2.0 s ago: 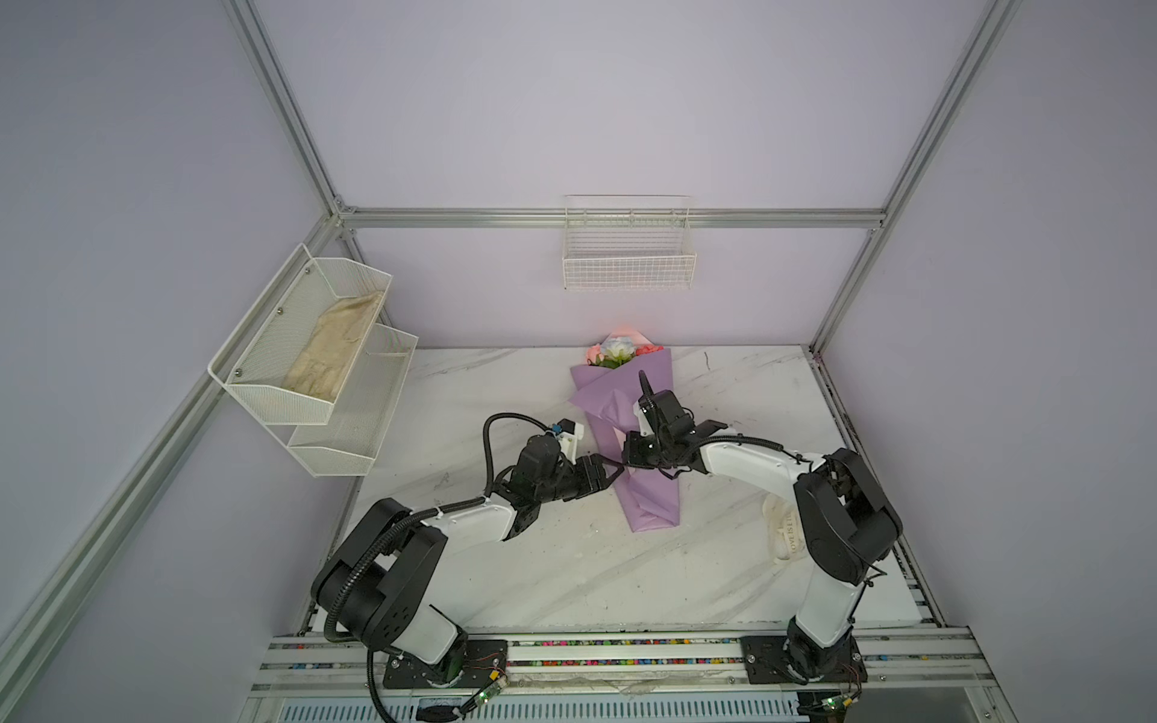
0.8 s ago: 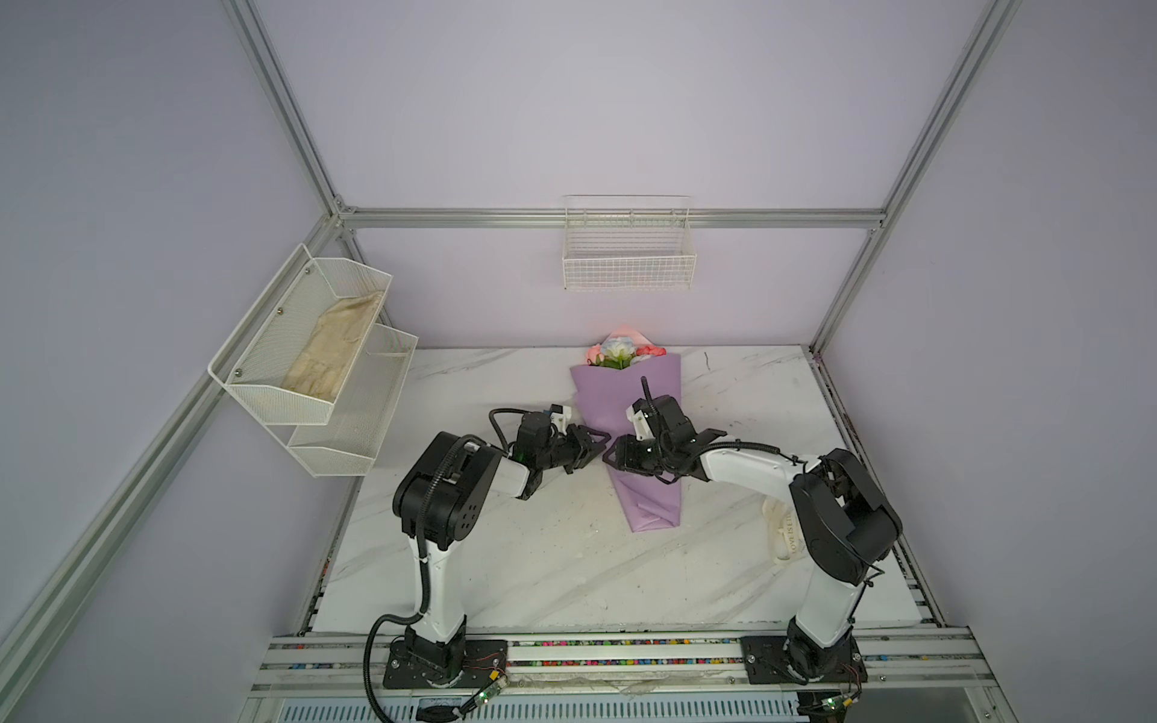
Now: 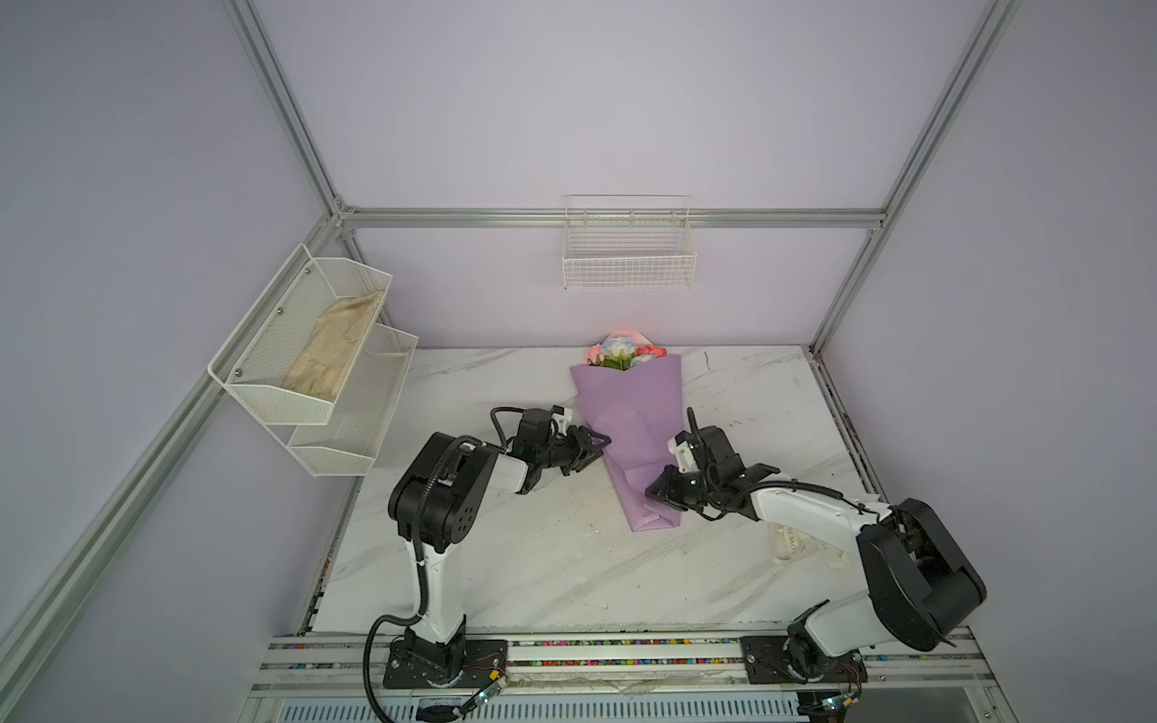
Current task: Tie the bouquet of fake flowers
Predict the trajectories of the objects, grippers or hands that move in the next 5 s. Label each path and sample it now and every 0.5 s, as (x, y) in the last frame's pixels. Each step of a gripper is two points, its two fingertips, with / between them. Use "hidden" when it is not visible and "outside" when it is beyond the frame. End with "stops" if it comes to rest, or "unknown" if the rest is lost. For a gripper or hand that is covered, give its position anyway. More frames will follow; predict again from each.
robot's left gripper: (603, 451)/(610, 441) (605, 461)/(615, 448) (617, 481)/(627, 469) (621, 485)/(622, 484) (618, 491)/(618, 491) (617, 485)/(618, 484) (616, 487)/(617, 486) (610, 474)/(620, 469) (642, 514)/(646, 513) stops
robot's right gripper: (645, 493)/(650, 495) (633, 505)/(638, 506) (634, 507)/(638, 509) (634, 511)/(640, 513) (640, 507)/(644, 509) (639, 522)/(643, 524) (649, 508)/(653, 511) (648, 517)/(652, 519) (648, 517)/(652, 519) (664, 505)/(669, 508) (669, 511)/(675, 515)

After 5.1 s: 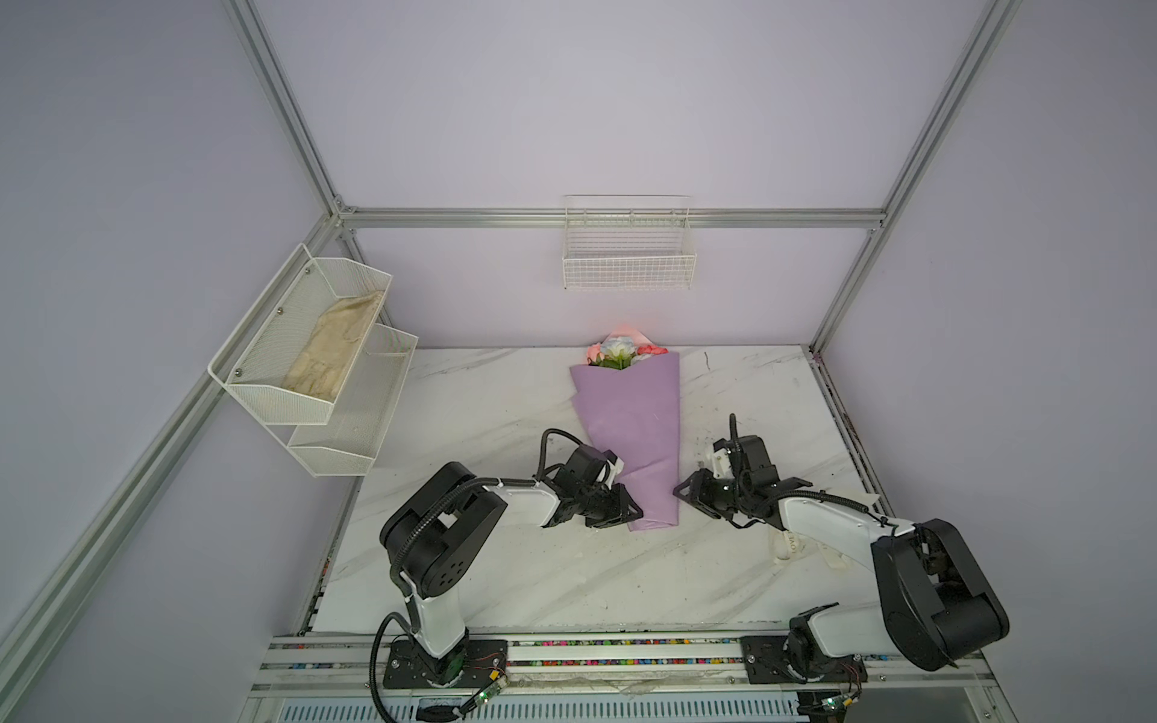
flower bouquet in purple paper: (631, 419) (633, 419) (631, 417) (625, 407) (622, 399) stops
cream ribbon: (797, 524) (797, 524) (797, 524) (797, 524) (797, 524) (797, 524) (797, 524) (795, 522) (793, 519) (773, 504) (727, 470)
robot's left gripper: (635, 516)/(642, 514) (600, 491)/(622, 481) (600, 463)/(613, 452) (599, 441)/(602, 438) (589, 425)/(596, 419) (563, 421)/(581, 411) (546, 450)/(573, 445) (537, 455)/(568, 451) (513, 446)/(551, 444) (531, 449)/(553, 454) (595, 462)/(614, 481)
robot's right gripper: (675, 492)/(685, 499) (668, 461)/(681, 469) (662, 457)/(668, 463) (652, 452)/(653, 453) (645, 435)/(651, 441) (725, 424)/(739, 436) (772, 487)/(785, 500) (759, 495)/(774, 507) (762, 493)/(764, 494) (744, 409)/(745, 410) (729, 391)/(729, 391)

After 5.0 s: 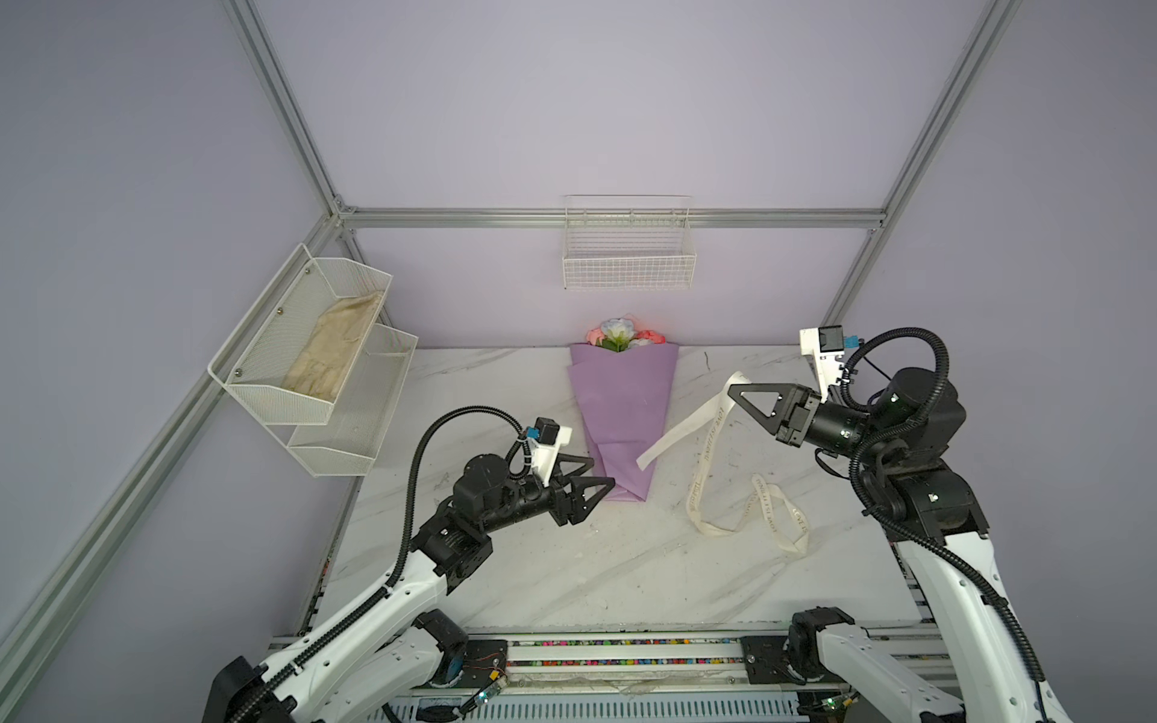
cream ribbon: (727, 470) (709, 497) (683, 516) (662, 519) (664, 517) (663, 518) (653, 514) (642, 508) (632, 509) (621, 514) (614, 517)
robot's left gripper: (594, 462)/(613, 481) (624, 447)/(645, 471) (529, 412)/(557, 427) (477, 435)/(510, 443) (545, 470)/(565, 483) (601, 485)/(615, 512) (634, 482)/(639, 514) (613, 451)/(613, 451) (484, 417)/(485, 417) (439, 427)/(440, 428) (448, 432)/(449, 432)
robot's right gripper: (729, 391)/(729, 391) (658, 430)/(658, 430) (563, 465)/(563, 465) (574, 494)/(575, 493) (634, 477)/(635, 477) (624, 496)/(625, 496) (620, 501)/(620, 500) (629, 486)/(636, 481) (721, 471)/(748, 489) (727, 509)/(750, 528) (721, 520)/(746, 539)

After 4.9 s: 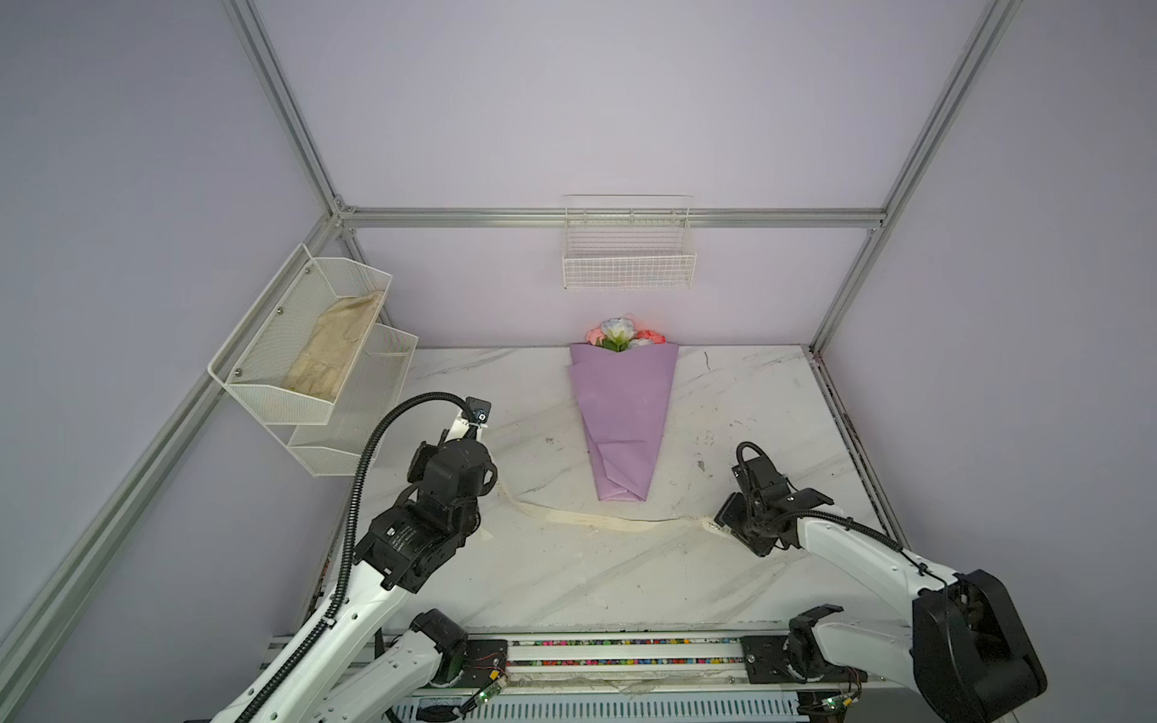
cream ribbon: (615, 517) (611, 515) (611, 512) (620, 512) (631, 512) (665, 478) (665, 481) (642, 492) stops
robot's left gripper: (447, 432)/(448, 432) (445, 430)/(446, 430) (440, 429)/(441, 429) (443, 429)/(444, 429) (443, 429)/(444, 430) (436, 440)/(437, 440) (450, 459)/(451, 459) (440, 476)/(479, 469) (454, 532)/(492, 504) (469, 516)/(492, 499) (423, 509)/(445, 495)
robot's right gripper: (721, 518)/(746, 538) (731, 523)/(737, 527) (742, 518)/(750, 524) (768, 512)/(784, 528) (776, 521)/(777, 522) (892, 461)/(893, 462) (861, 462)/(870, 469) (820, 431)/(842, 448) (716, 444)/(733, 457) (701, 448)/(717, 460) (697, 453)/(714, 465)

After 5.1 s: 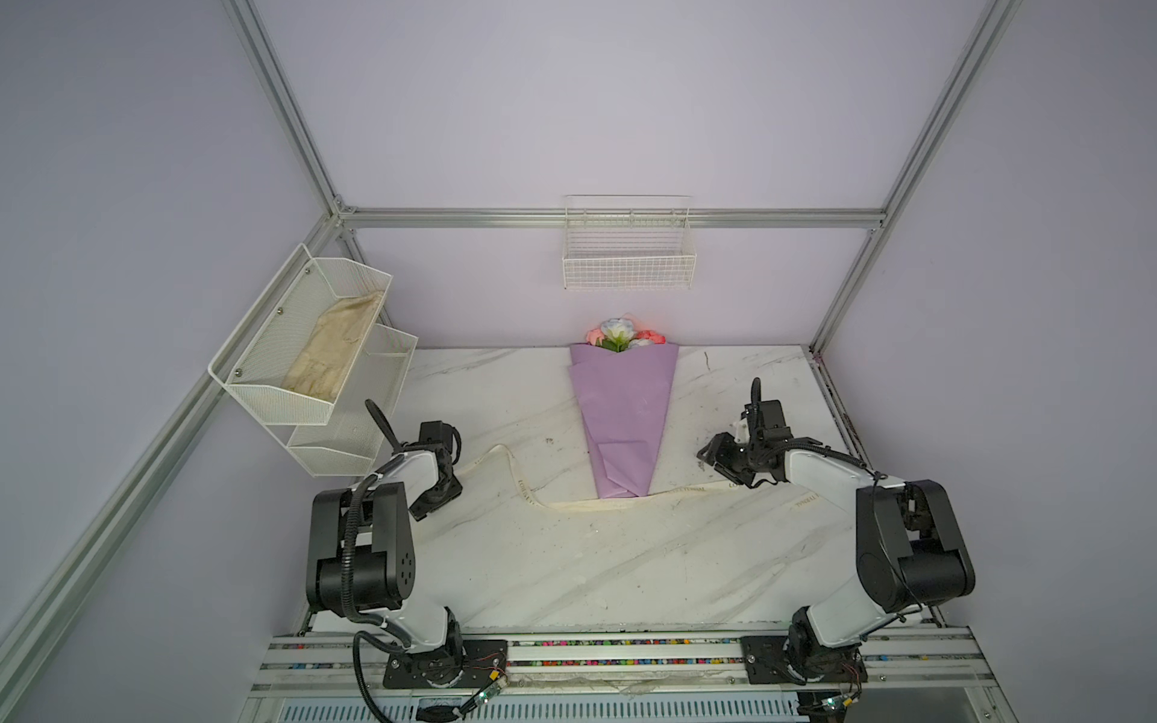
flower bouquet in purple paper: (622, 398) (622, 398) (622, 398) (622, 398) (622, 398) (622, 391) (623, 387) (632, 442) (639, 475) stops
robot's left gripper: (416, 512)/(439, 499) (460, 466)/(495, 453) (551, 407)/(578, 391) (576, 400)/(594, 383) (598, 388)/(605, 379) (600, 381)/(600, 380) (600, 361)/(600, 360) (604, 413)/(605, 412) (612, 447)/(612, 446) (611, 453)/(615, 449) (583, 464)/(609, 453)
robot's right gripper: (697, 454)/(713, 466) (682, 430)/(701, 444) (662, 405)/(678, 421) (649, 381)/(662, 396) (642, 372)/(647, 383) (640, 371)/(641, 374) (646, 355)/(647, 357) (655, 403)/(655, 405) (660, 441)/(661, 443) (661, 447)/(664, 450) (669, 435)/(683, 449)

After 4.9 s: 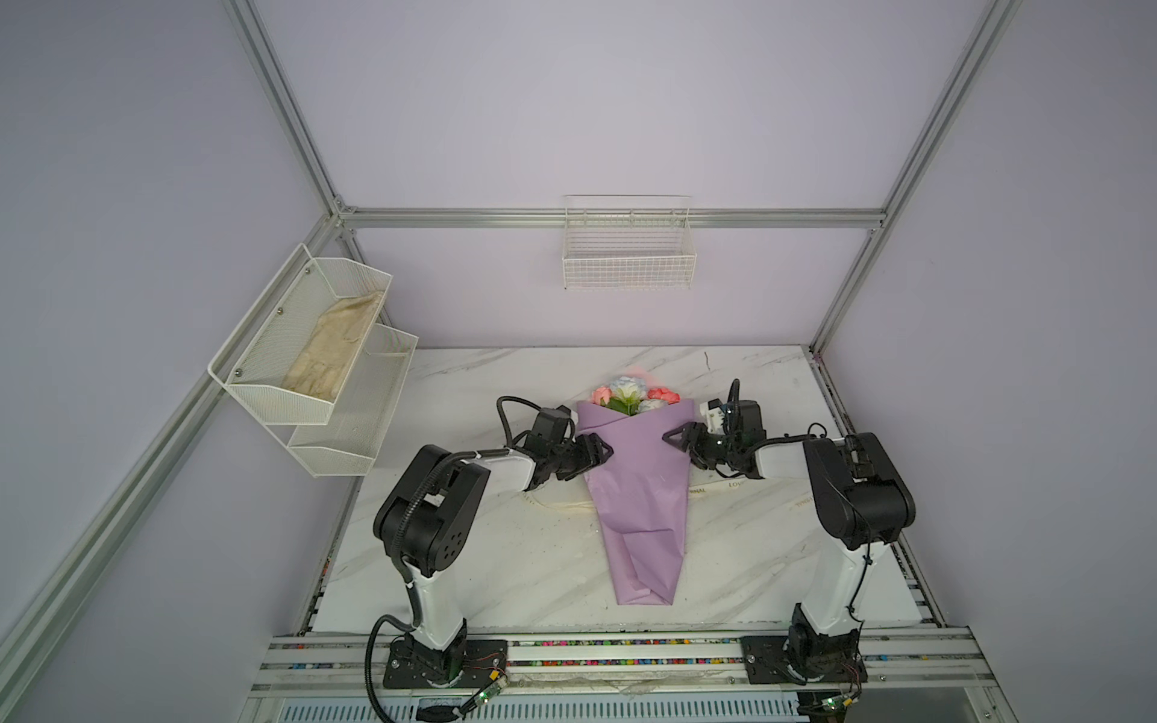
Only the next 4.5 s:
robot's left gripper: (590, 463)/(612, 451) (568, 466)/(603, 455) (494, 442)/(526, 428) (479, 480)/(510, 457) (493, 454)/(513, 438) (496, 456)/(518, 441) (502, 451)/(514, 442) (508, 437)/(509, 436) (519, 427)/(520, 427) (526, 423)/(527, 423)
robot's right gripper: (664, 437)/(676, 449) (689, 428)/(709, 445) (707, 414)/(729, 428) (703, 421)/(725, 436) (714, 411)/(741, 427) (734, 407)/(765, 422) (740, 415)/(776, 433) (794, 454)/(822, 485) (785, 475)/(802, 494) (780, 464)/(794, 473)

